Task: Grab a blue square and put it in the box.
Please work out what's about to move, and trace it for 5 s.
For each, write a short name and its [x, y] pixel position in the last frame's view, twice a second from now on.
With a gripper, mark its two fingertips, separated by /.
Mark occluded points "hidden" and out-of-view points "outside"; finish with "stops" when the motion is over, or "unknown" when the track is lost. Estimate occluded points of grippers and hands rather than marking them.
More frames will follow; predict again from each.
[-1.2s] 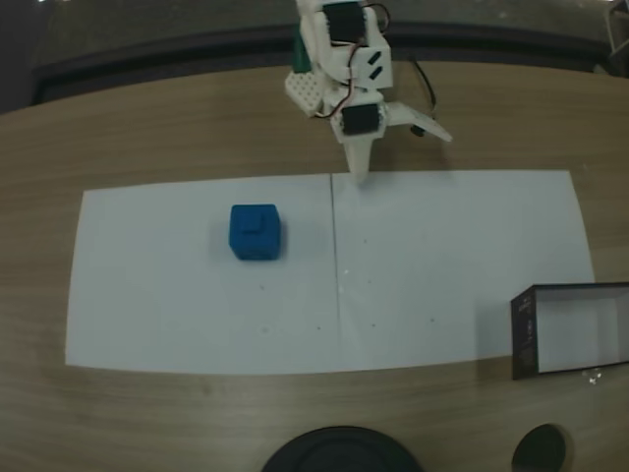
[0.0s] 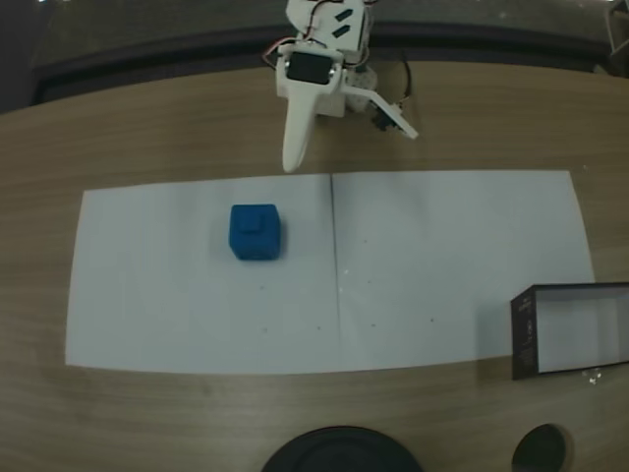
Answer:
blue cube: [255, 232] [255, 232] [255, 232] [273, 239] [428, 245] [573, 270] [585, 300] [566, 325] [561, 330] stops
white robot gripper: [289, 171]/[293, 165] [236, 234]/[251, 201] [226, 255]/[250, 205] [256, 267]/[271, 218] [438, 267]/[412, 223] [595, 286]/[551, 254] [606, 312]/[566, 283] [591, 274]/[566, 257] outside outside [349, 140]/[349, 134]

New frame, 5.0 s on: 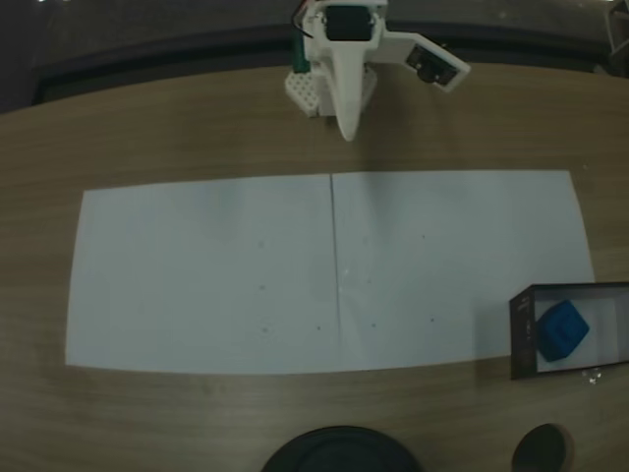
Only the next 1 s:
white robot gripper: [349, 140]/[349, 134] [346, 163]/[346, 157] [343, 187]/[343, 180]

